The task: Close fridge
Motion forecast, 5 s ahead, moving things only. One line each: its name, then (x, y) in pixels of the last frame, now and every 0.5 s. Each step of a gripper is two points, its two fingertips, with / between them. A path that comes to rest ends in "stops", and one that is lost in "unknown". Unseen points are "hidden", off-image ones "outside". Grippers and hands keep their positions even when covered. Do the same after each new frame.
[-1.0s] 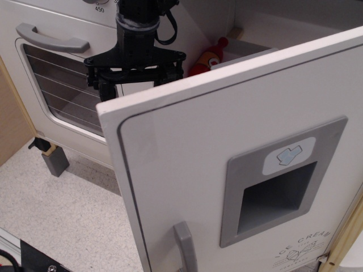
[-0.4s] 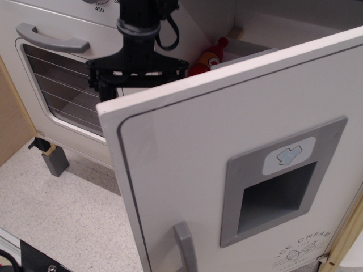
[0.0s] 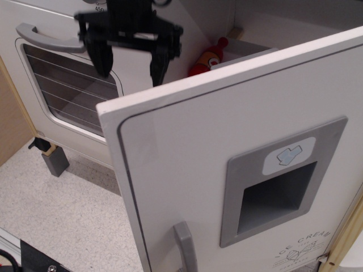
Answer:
white toy fridge door: (240, 163) (240, 163) (240, 163) (240, 163) (240, 163) (238, 159) (233, 145) (232, 130) (236, 120) (236, 119) (239, 114)
black robot gripper: (104, 78)/(157, 87) (122, 26)/(172, 48) (133, 5)/(178, 26) (145, 3)/(187, 34) (149, 43)/(186, 92) (158, 69)/(191, 117) (170, 51)/(202, 90) (165, 20)/(197, 58) (152, 7)/(181, 48) (142, 86)/(165, 140) (149, 116)/(180, 158)

